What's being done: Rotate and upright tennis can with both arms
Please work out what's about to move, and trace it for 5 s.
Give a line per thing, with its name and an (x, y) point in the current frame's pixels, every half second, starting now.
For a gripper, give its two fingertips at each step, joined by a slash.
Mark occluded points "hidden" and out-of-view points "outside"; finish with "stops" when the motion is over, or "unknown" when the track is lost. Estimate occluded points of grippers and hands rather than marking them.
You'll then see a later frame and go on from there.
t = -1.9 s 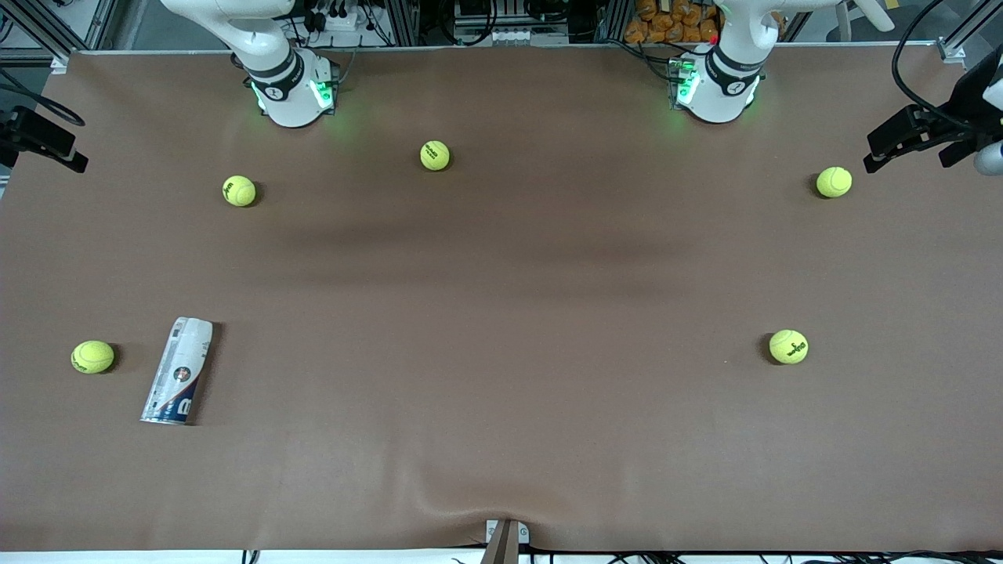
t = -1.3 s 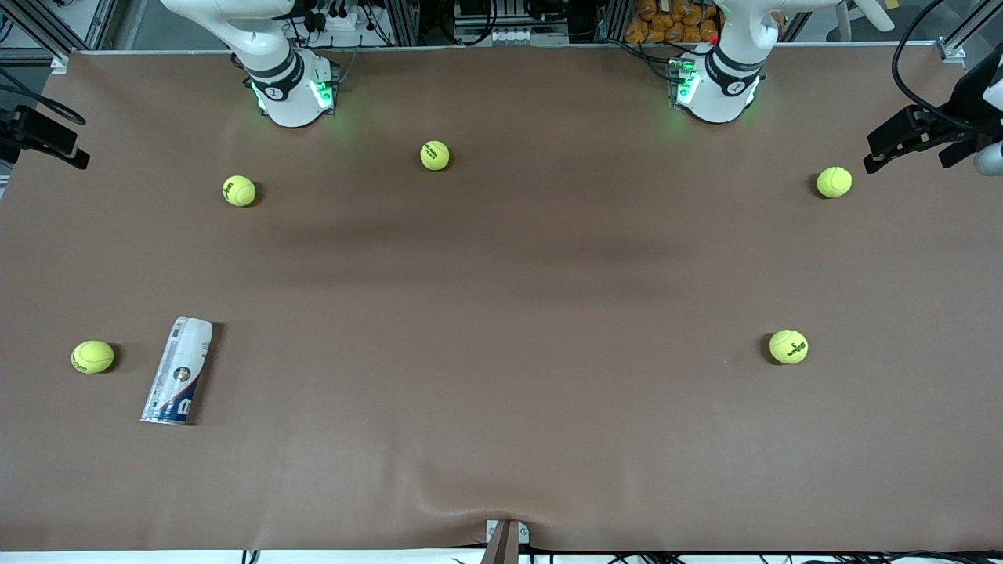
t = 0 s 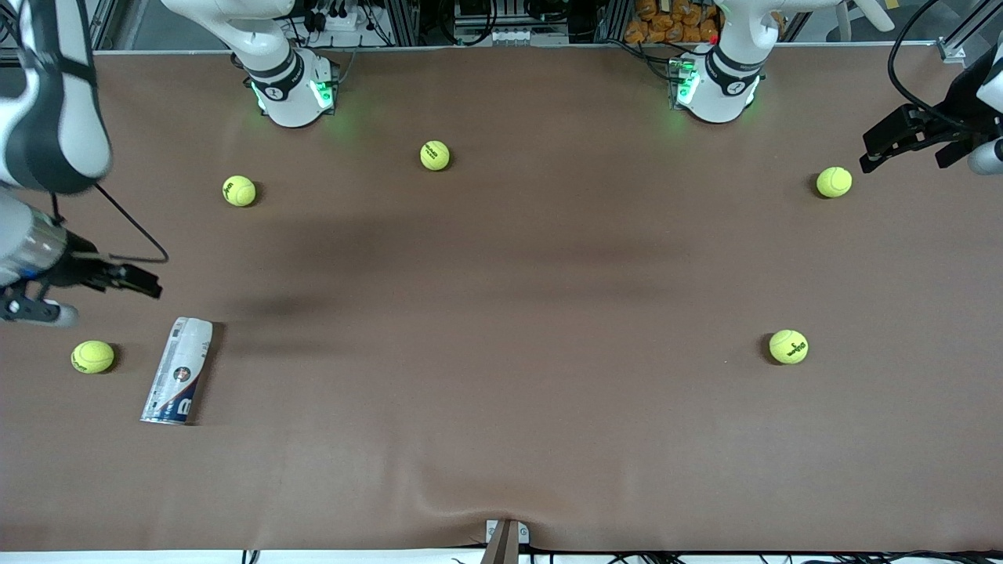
white and blue tennis ball can: (177, 371) (177, 371) (177, 371) (178, 372) (179, 378) (173, 407) (290, 406) (408, 356) (461, 323) stops
robot's left gripper: (866, 167)/(936, 162) (867, 168)/(937, 162) (866, 168)/(936, 163) (865, 168)/(935, 163) (865, 168)/(935, 163) (865, 168)/(935, 163) (865, 171)/(935, 165) (864, 172)/(934, 166) (838, 185)/(903, 181) (722, 253)/(765, 254) (597, 315)/(625, 306)
robot's right gripper: (107, 286)/(157, 292) (144, 328)/(188, 334) (153, 353)/(195, 356) (165, 359)/(206, 362) (167, 370)/(199, 372) (163, 401)/(189, 397) (275, 408)/(296, 390) (404, 364)/(409, 339) (459, 335)/(459, 310) (457, 348)/(454, 308) (414, 338)/(413, 292)

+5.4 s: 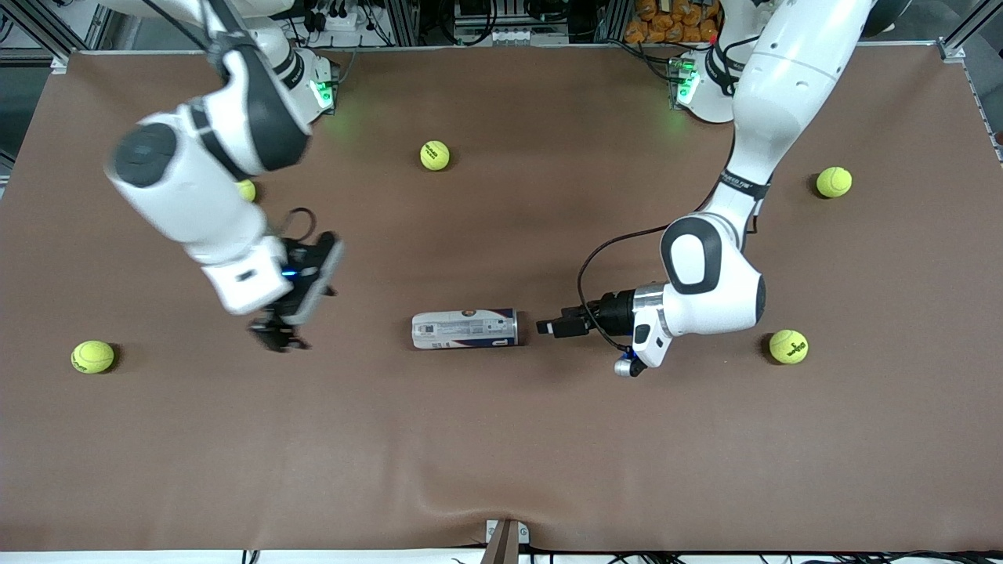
white and blue tennis ball can: (465, 329) (465, 329) (465, 329) (461, 333) (455, 338) (479, 321) (510, 300) (527, 275) (525, 259) (521, 259) (519, 265)
robot's left gripper: (538, 329)/(560, 315) (534, 339)/(548, 334) (505, 336)/(516, 330) (490, 339)/(497, 334) (485, 344)/(485, 344) (496, 331)/(498, 331) (523, 312)/(525, 312) (513, 266)/(515, 266) (501, 251)/(503, 251) (498, 258)/(500, 259) (488, 259)/(504, 262)
robot's right gripper: (302, 345)/(327, 296) (147, 311)/(206, 274) (73, 235)/(139, 221) (60, 195)/(119, 195) (50, 191)/(109, 196) (43, 193)/(104, 199) (45, 198)/(107, 203) (53, 208)/(115, 212) (66, 216)/(128, 216) (60, 215)/(123, 214) (57, 214)/(119, 214)

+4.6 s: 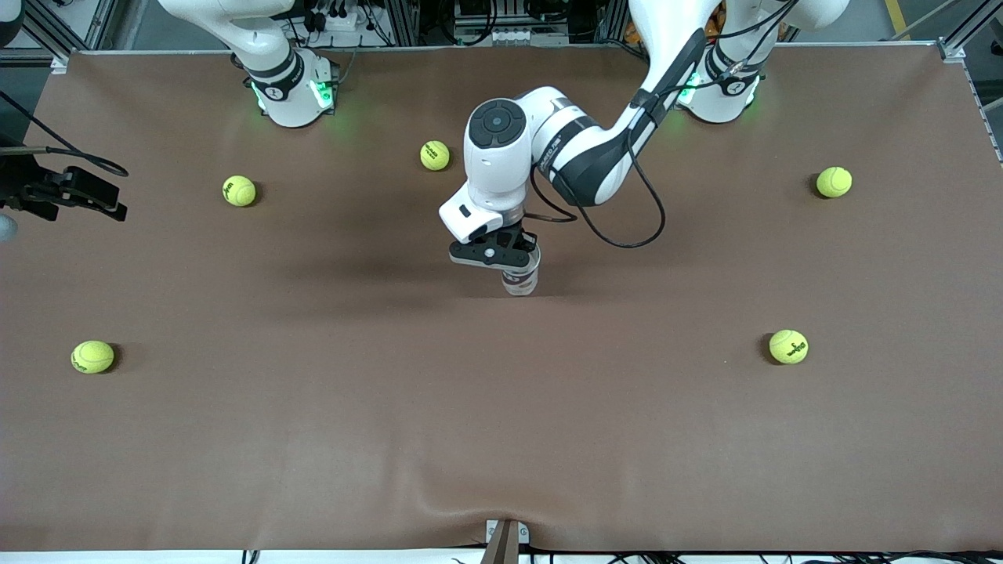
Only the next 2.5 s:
robot's left gripper: (496, 259)/(498, 260) (484, 259)/(506, 262) (471, 247)/(522, 254) (587, 236)/(650, 231) (755, 206)/(825, 196) (884, 186)/(962, 178)

